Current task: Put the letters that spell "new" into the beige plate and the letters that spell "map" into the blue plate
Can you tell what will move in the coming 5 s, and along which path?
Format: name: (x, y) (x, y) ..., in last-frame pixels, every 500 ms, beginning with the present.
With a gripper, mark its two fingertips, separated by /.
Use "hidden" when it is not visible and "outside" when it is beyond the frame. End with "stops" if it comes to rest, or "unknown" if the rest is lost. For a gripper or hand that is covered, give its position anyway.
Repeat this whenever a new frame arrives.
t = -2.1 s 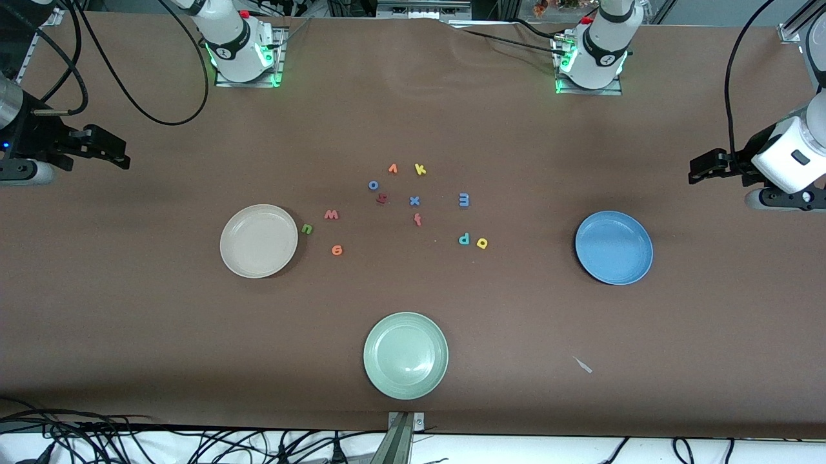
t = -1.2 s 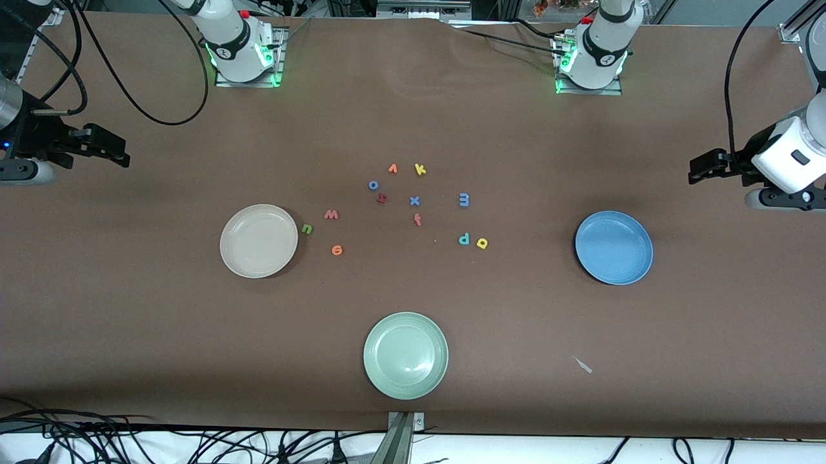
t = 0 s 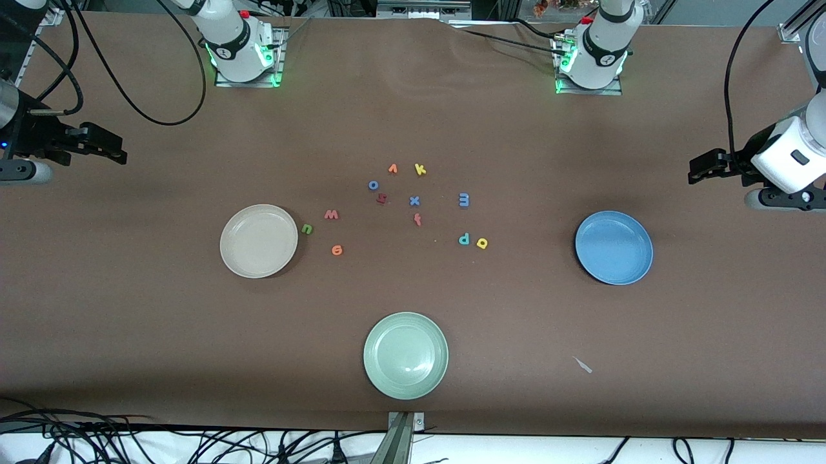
robot's left gripper: (692, 179)/(741, 181) (691, 179)/(741, 181) (689, 179)/(739, 181) (689, 179)/(739, 181) (689, 180)/(738, 181) (688, 180)/(737, 181) (687, 181)/(736, 182) (656, 190)/(703, 187) (538, 235)/(577, 225) (491, 263)/(521, 247) (474, 262)/(498, 240)
robot's right gripper: (72, 160)/(123, 159) (72, 161)/(123, 160) (74, 162)/(125, 159) (74, 161)/(125, 158) (70, 161)/(122, 158) (70, 161)/(122, 158) (71, 161)/(123, 157) (84, 165)/(135, 161) (132, 194)/(179, 190) (229, 216)/(268, 219) (284, 210)/(318, 219)

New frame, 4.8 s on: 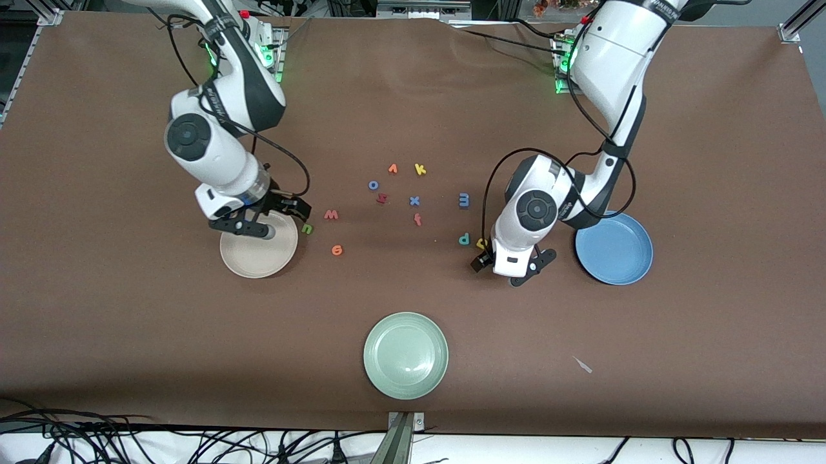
yellow letter a: (481, 242) hidden hidden hidden hidden hidden hidden hidden hidden (589, 235) (589, 235)
robot's left gripper: (479, 264)/(505, 245) (472, 260)/(493, 237) (473, 256)/(485, 241) (476, 252)/(482, 244) (482, 249)/(488, 241) (544, 248)/(555, 245) (578, 248)/(589, 248) (589, 238)/(599, 240) (575, 242)/(604, 248) (502, 239)/(537, 244) (455, 240)/(488, 244)
robot's right gripper: (269, 212)/(303, 218) (303, 208)/(334, 217) (313, 209)/(343, 218) (318, 209)/(346, 216) (320, 209)/(346, 215) (324, 212)/(342, 215) (325, 213)/(340, 215) (319, 216)/(335, 219) (320, 218)/(332, 220) (314, 220)/(327, 222) (274, 231)/(288, 232)

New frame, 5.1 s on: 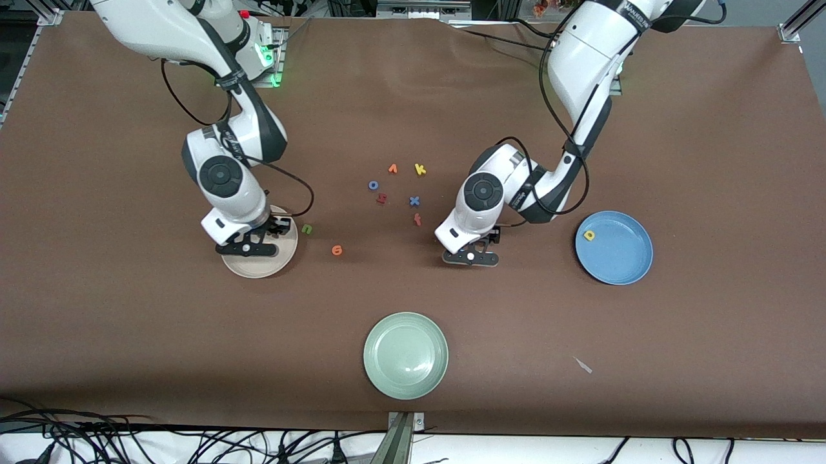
green letter n: (306, 229) (306, 229) hidden hidden (306, 229) (302, 229) (300, 229) (296, 231) (286, 235) (276, 239) hidden
robot's left gripper: (450, 239)/(483, 242) (451, 240)/(474, 242) (456, 242)/(466, 242) (463, 243)/(474, 244) (537, 247)/(548, 249) (593, 238)/(604, 242) (587, 234)/(612, 243) (504, 215)/(539, 223) (458, 200)/(492, 203) (451, 195)/(478, 196) (456, 198)/(475, 198)
robot's right gripper: (262, 234)/(276, 235) (254, 231)/(284, 234) (299, 222)/(327, 228) (314, 227)/(332, 232) (306, 226)/(327, 230) (293, 226)/(314, 230) (294, 226)/(312, 229) (296, 228)/(307, 229) (286, 230)/(295, 232) (263, 233)/(275, 233) (263, 230)/(288, 233)

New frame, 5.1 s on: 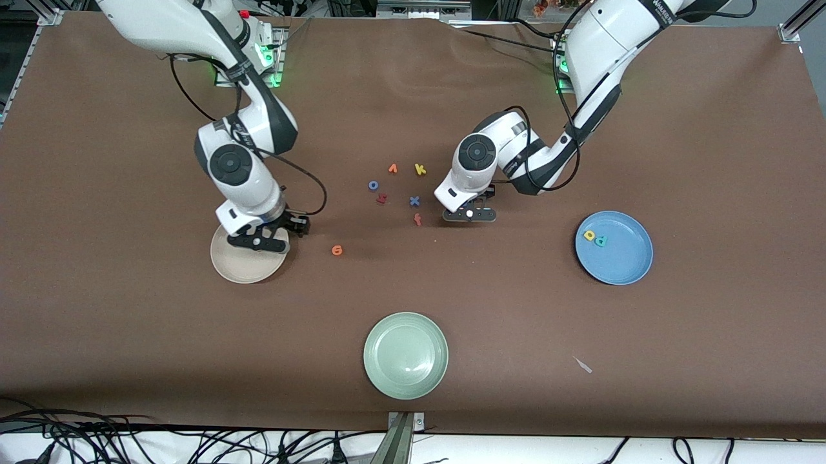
robot's left gripper: (458, 198)/(471, 199) (464, 203)/(473, 203) (516, 221)/(526, 222) (595, 230)/(605, 232) (624, 235)/(645, 241) (650, 232)/(693, 241) (680, 214)/(725, 215) (718, 196)/(768, 192) (713, 174)/(767, 172) (715, 176)/(769, 172) (709, 175)/(762, 173)
robot's right gripper: (276, 230)/(301, 234) (325, 231)/(349, 236) (325, 239)/(348, 243) (327, 244)/(346, 247) (331, 248)/(338, 250) (321, 251)/(341, 255) (322, 252)/(338, 256) (325, 255)/(335, 257) (294, 255)/(305, 256) (229, 232)/(241, 232) (221, 229)/(249, 228)

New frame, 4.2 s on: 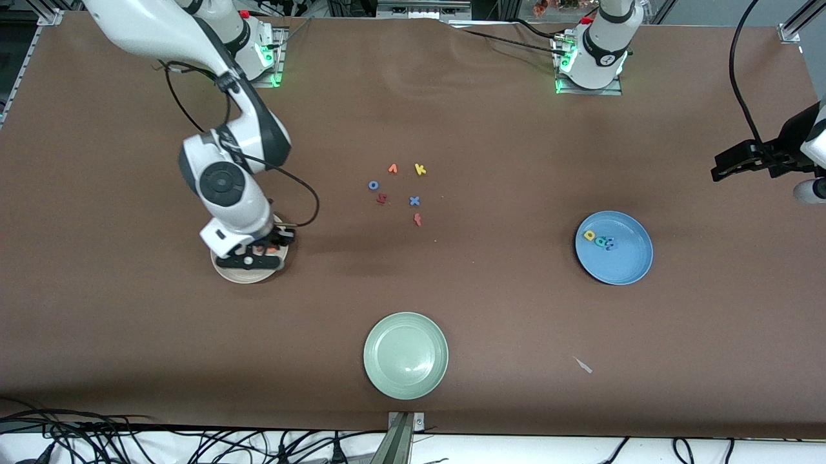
robot's left gripper: (715, 175)/(768, 172) (713, 175)/(767, 172) (708, 175)/(761, 173) (707, 175)/(761, 173) (707, 175)/(761, 173) (707, 175)/(761, 173) (704, 175)/(756, 173) (700, 175)/(752, 173) (693, 176)/(744, 175) (686, 177)/(738, 175) (682, 177)/(734, 176)
robot's right gripper: (267, 247)/(278, 247) (227, 229)/(240, 229) (214, 227)/(246, 227) (182, 211)/(225, 213) (111, 174)/(161, 173) (96, 163)/(147, 162) (107, 164)/(159, 161) stops

